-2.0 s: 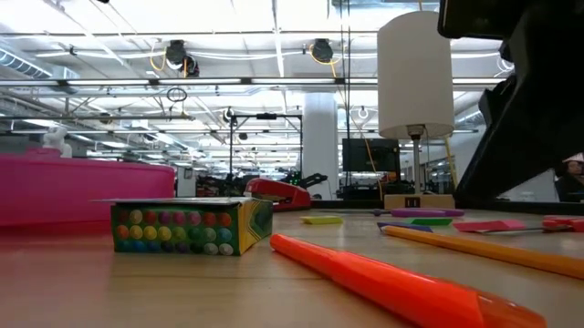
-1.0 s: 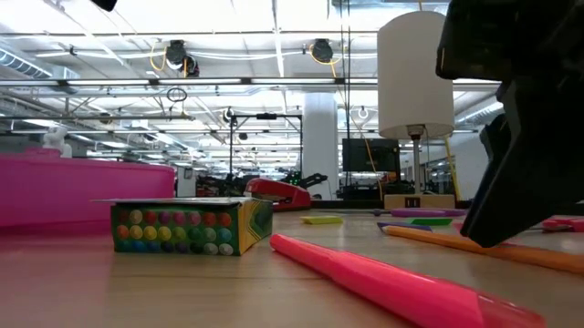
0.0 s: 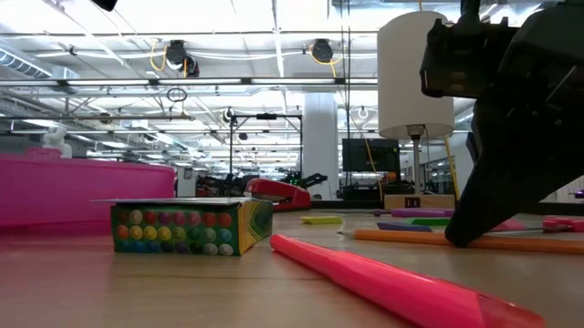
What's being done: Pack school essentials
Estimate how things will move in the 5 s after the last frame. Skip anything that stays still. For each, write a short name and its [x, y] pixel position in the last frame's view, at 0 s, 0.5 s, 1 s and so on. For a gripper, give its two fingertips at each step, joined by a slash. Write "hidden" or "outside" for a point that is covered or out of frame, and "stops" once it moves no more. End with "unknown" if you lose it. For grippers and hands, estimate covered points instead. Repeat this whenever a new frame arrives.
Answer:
orange wooden pencil: [484, 242] [483, 241] [483, 241] [481, 241] [465, 206] [352, 126] [262, 87] [165, 87] [118, 74] [87, 83] hidden
robot's right gripper: [474, 272]/[474, 272] [461, 248]/[460, 247] [477, 256]/[465, 247] [478, 266]/[477, 264] [445, 209]/[444, 209] [314, 114]/[314, 115] [240, 77]/[241, 79] [153, 70]/[153, 71] [95, 67]/[95, 68] [78, 68]/[79, 69] [69, 67]/[84, 80]

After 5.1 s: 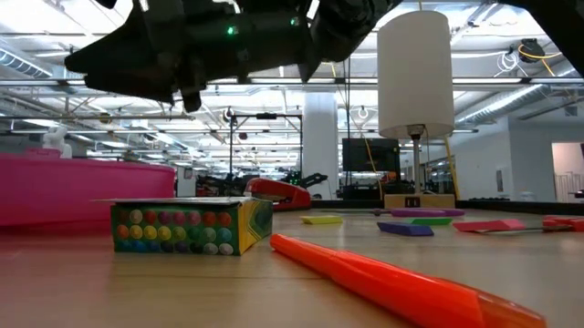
neon orange-pink highlighter: [401, 288] [401, 288] [401, 288] [401, 288] [401, 288] [401, 288] [402, 288] [404, 288] [407, 288] [413, 287] [394, 219]
robot's left gripper: outside outside outside outside [266, 0]/outside [271, 26]/outside [305, 97]/[222, 92] [341, 204]/[281, 230] [321, 270]/[282, 292] [308, 285]/[301, 289] [327, 203]/[318, 207]
robot's right gripper: [72, 63]/[89, 79] [186, 38]/[195, 60] [370, 78]/[366, 99] [454, 138]/[443, 150] [521, 113]/[494, 133] [551, 79]/[519, 106] stops

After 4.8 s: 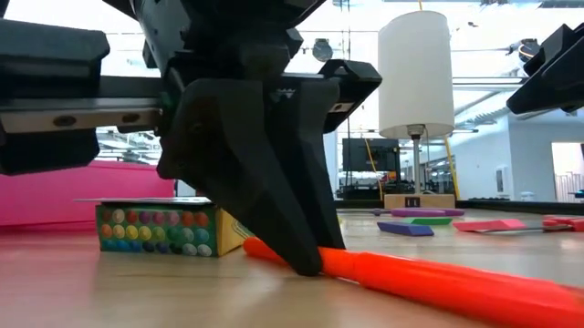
neon orange-pink highlighter: [425, 283] [348, 123] [239, 68] [137, 99] hidden hidden hidden hidden hidden hidden hidden
robot's left gripper: [323, 260]/[309, 267] [331, 98]/[324, 98] [212, 65]/[208, 63] [117, 100]/[115, 101] [72, 119]/[69, 121] [46, 126]/[43, 127] [28, 128]/[8, 127] [102, 66]/[94, 59] [123, 51]/[114, 40] [129, 50]/[120, 40] [134, 47]/[126, 36]
robot's right gripper: [551, 81]/[518, 106] [551, 83]/[518, 107] [551, 82]/[518, 107] [535, 78]/[506, 101] [526, 76]/[500, 97] [540, 68]/[510, 93] [536, 15]/[505, 53] outside outside outside outside

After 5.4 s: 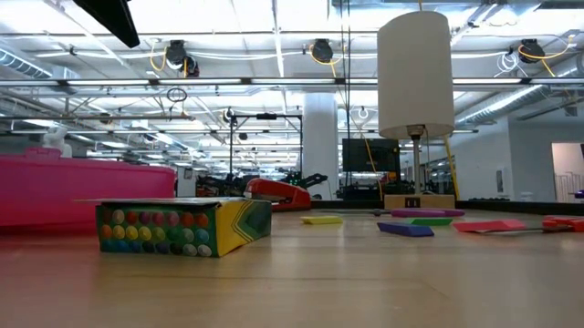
orange wooden pencil: hidden hidden [577, 210] [523, 162] [450, 97] [389, 53] [360, 35] [354, 2] [360, 1] [355, 1] [329, 3]
robot's left gripper: [136, 45]/[127, 33] [138, 45]/[129, 34] [141, 44]/[133, 34] [145, 42]/[136, 32] [181, 11]/outside [173, 35]/[161, 29] [188, 49]/[174, 44] outside outside outside outside
robot's right gripper: outside outside outside outside [542, 77]/[538, 79] [425, 98]/[424, 99] [342, 13]/[341, 16] [364, 21]/[364, 23] [368, 20]/[367, 23] [366, 20]/[366, 22] [367, 16]/[364, 27]

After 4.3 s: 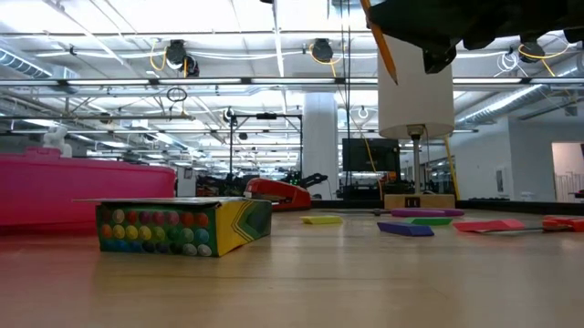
orange wooden pencil: [364, 1] [338, 2] [312, 4] [247, 35] [182, 66] [155, 66] [131, 32] [79, 72] [71, 106] hidden hidden
robot's left gripper: outside outside outside outside [190, 36]/[188, 33] [191, 31]/[189, 28] [159, 1]/outside [119, 50]/[118, 47] [115, 93]/[112, 89] [82, 130]/[77, 127] [113, 124]/[105, 118]
robot's right gripper: [367, 19]/[367, 21] [366, 20]/[365, 24] [370, 24]/[364, 47] [377, 65]/[371, 79] [383, 85]/[376, 95] [383, 84]/[376, 95] [383, 84]/[376, 95] [383, 84]/[376, 94] [383, 84]/[376, 94] [384, 84]/[377, 95] [388, 93]/[380, 104]

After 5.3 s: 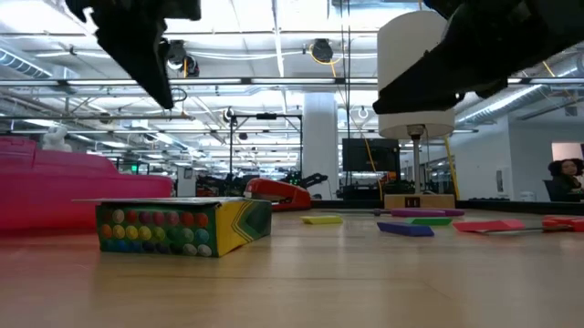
purple-handled scissors: [398, 212] [398, 212] [398, 212] [398, 212] [398, 212] [394, 194] [385, 159] [378, 137] [380, 134] [369, 128] [285, 106]
robot's left gripper: [173, 107]/[168, 104] [207, 87]/[200, 84] [207, 88]/[201, 85] [206, 84]/[200, 80] [211, 80]/[205, 76] [226, 67]/[221, 61] [281, 75]/[279, 74] [306, 110]/[309, 119] [309, 102]/[308, 107] [301, 107]/[301, 108] [225, 78]/[224, 79]
robot's right gripper: [380, 98]/[375, 108] [424, 162]/[418, 152] [437, 197]/[432, 187] [426, 202]/[424, 195] [428, 219]/[428, 218] [424, 210]/[424, 210] [412, 163]/[411, 166] [403, 144]/[400, 147] [410, 142]/[406, 146] [405, 124]/[397, 135] [408, 50]/[393, 82]

